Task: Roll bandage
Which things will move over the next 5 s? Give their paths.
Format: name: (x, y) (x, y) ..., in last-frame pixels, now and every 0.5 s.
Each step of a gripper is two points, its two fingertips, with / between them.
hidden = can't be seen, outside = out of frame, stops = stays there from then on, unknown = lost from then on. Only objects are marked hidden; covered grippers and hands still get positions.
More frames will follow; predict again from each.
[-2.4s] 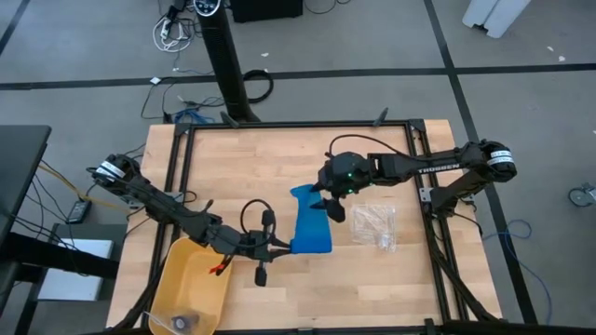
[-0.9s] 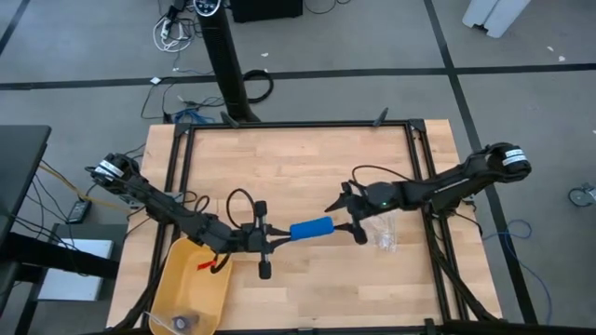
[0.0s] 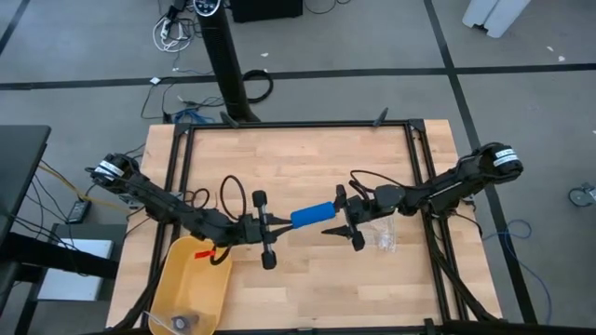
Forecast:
blue bandage roll: (313, 215) (313, 210) (309, 207) (303, 204) (309, 207) (312, 210) (313, 213) (314, 216) (315, 220) (319, 225) (321, 232)
robot's left gripper: (299, 223)/(299, 224) (299, 213)/(299, 214) (289, 195)/(290, 196) (285, 192)/(285, 193) (294, 210)/(294, 211) (301, 228)/(301, 229) (302, 233)/(303, 234) (302, 236)/(303, 237) (303, 238)/(304, 239) (308, 241)/(308, 242) (308, 240)/(308, 241)
robot's right gripper: (322, 231)/(317, 216) (316, 227)/(316, 226) (322, 244)/(322, 244) (312, 238)/(312, 237) (308, 210)/(308, 210) (305, 198)/(305, 197) (305, 198)/(305, 193) (307, 203)/(307, 189) (312, 208)/(311, 194) (312, 210)/(312, 201) (323, 213)/(320, 198)

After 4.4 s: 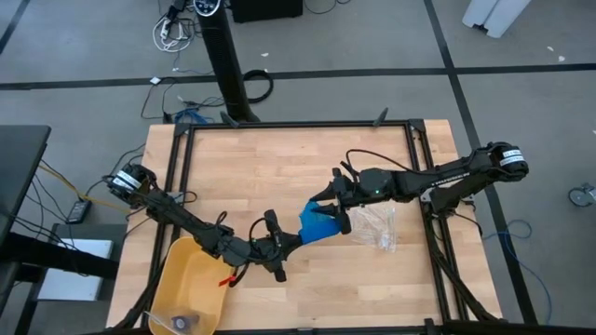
blue bandage roll: (319, 222) (322, 234) (316, 221) (315, 217) (315, 219) (315, 220) (314, 219) (313, 216) (314, 223) stops
robot's left gripper: (307, 240)/(307, 241) (310, 241)/(310, 242) (305, 227)/(304, 228) (304, 223)/(304, 223) (305, 225)/(304, 226) (305, 226)/(305, 227) (304, 225)/(304, 225) (302, 222)/(302, 222) (302, 231)/(302, 232) stops
robot's right gripper: (311, 209)/(311, 200) (318, 215)/(316, 201) (327, 226)/(321, 211) (317, 220)/(314, 210) (317, 218)/(315, 208) (316, 222)/(313, 214) (314, 219)/(314, 218) (323, 229)/(323, 229) (318, 208)/(318, 207) (313, 218)/(312, 213) (316, 209)/(314, 199)

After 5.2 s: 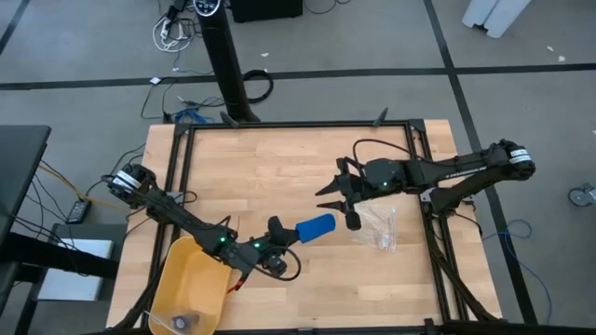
blue bandage roll: (316, 228) (315, 228) (315, 229) (315, 227) (315, 225) (317, 223) (319, 220) (319, 217) (318, 216) (314, 216) (306, 208)
robot's left gripper: (304, 233)/(304, 234) (304, 233)/(304, 234) (304, 233)/(304, 234) (304, 233)/(304, 233) (304, 233)/(304, 233) (308, 229)/(308, 229) (308, 226)/(308, 226) (308, 223)/(308, 223) stops
robot's right gripper: (318, 206)/(316, 196) (316, 223)/(315, 216) (316, 227)/(314, 222) (316, 219)/(316, 218) (317, 212)/(317, 212) (318, 214)/(318, 213) (318, 209)/(317, 202) (317, 215)/(316, 210) (310, 213)/(310, 213) (311, 203)/(311, 202) (322, 196)/(322, 196)

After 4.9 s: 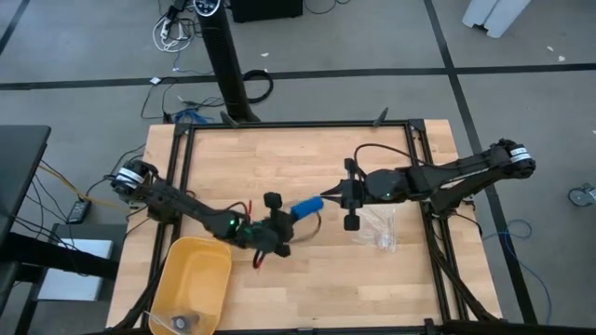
blue bandage roll: (306, 207) (306, 212) (309, 214) (313, 215) (316, 220) (318, 226) stops
robot's left gripper: (300, 215)/(300, 216) (304, 215)/(305, 216) (303, 215)/(303, 215) (303, 217)/(304, 217) (302, 219)/(304, 221) (300, 210)/(302, 215) (304, 210)/(305, 215) (310, 224)/(310, 231) (310, 224)/(311, 229) (311, 221)/(311, 225) (314, 228)/(314, 232)
robot's right gripper: (321, 196)/(321, 194) (324, 210)/(324, 210) (313, 217)/(313, 217) (311, 209)/(311, 209) (315, 208)/(315, 208) (315, 209)/(315, 209) (319, 221)/(319, 221) (316, 222)/(316, 222) (317, 221)/(317, 220) (330, 228)/(330, 219) (384, 225)/(390, 217)

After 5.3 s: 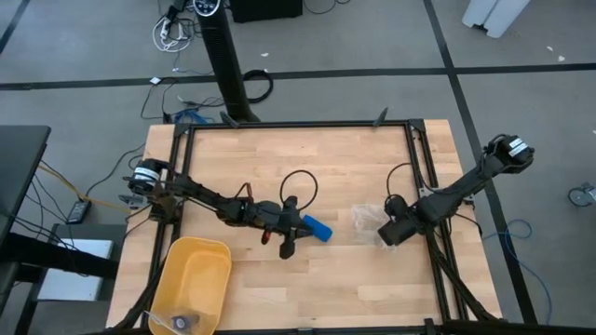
clear plastic bag: (374, 226) (371, 233) (371, 233) (370, 232) (362, 224) (353, 208) (350, 205) (349, 205) (348, 205) (343, 206) (337, 206)
robot's left gripper: (314, 230)/(314, 234) (319, 217)/(319, 220) (318, 205)/(318, 209) (317, 207)/(317, 211) (319, 202)/(319, 206) (326, 198)/(326, 204) (330, 194)/(330, 204) (329, 193)/(331, 202) (332, 192)/(333, 200) (332, 193)/(332, 194) (331, 193)/(331, 193)
robot's right gripper: (391, 228)/(399, 222) (387, 222)/(388, 222) (379, 222)/(380, 221) (383, 225)/(388, 220) (381, 215)/(382, 214) (356, 195)/(356, 195) (352, 192)/(352, 192) (352, 193)/(352, 192) (351, 193)/(351, 193) (348, 197)/(348, 197) (346, 199)/(346, 196)

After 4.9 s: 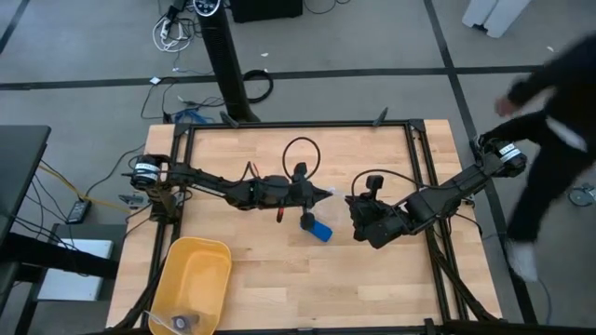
clear plastic bag: (338, 207) (334, 206) (330, 205) (326, 207) (323, 210) (324, 210) (328, 206) (330, 200) (334, 197) (339, 195) (342, 197)
robot's left gripper: (332, 193)/(332, 193) (329, 190)/(329, 190) (321, 190)/(321, 190) (318, 204)/(318, 205) (319, 207)/(319, 207) (322, 205)/(322, 205) (320, 200)/(320, 200) (321, 196)/(321, 196) (325, 190)/(326, 190) stops
robot's right gripper: (346, 199)/(347, 197) (343, 202)/(345, 194) (335, 200)/(337, 192) (325, 207)/(325, 199) (326, 214)/(325, 207) (326, 217)/(324, 210) (327, 203)/(327, 199) (326, 206)/(328, 198) (328, 200)/(330, 192) (332, 195)/(334, 187) (337, 188)/(337, 187)

